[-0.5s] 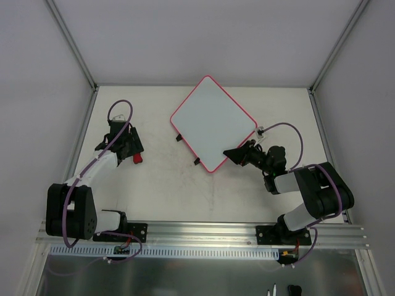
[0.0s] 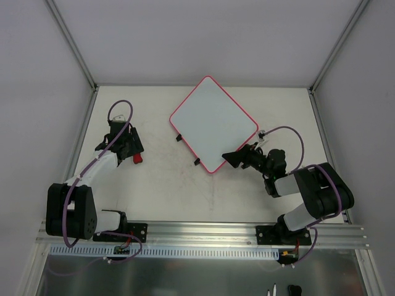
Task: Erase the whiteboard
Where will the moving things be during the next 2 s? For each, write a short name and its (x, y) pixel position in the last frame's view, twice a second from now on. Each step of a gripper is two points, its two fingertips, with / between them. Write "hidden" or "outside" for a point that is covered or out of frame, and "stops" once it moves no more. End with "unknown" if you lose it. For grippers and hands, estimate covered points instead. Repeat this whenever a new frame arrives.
left gripper: (134, 128)/(128, 128) (135, 129)/(127, 129) (132, 129)/(122, 132) (122, 136)/(114, 145) (119, 155)/(111, 165)
right gripper: (222, 155)/(228, 154) (231, 152)/(239, 151) (238, 154)/(249, 150) (249, 157)/(266, 154) (253, 162)/(271, 160)

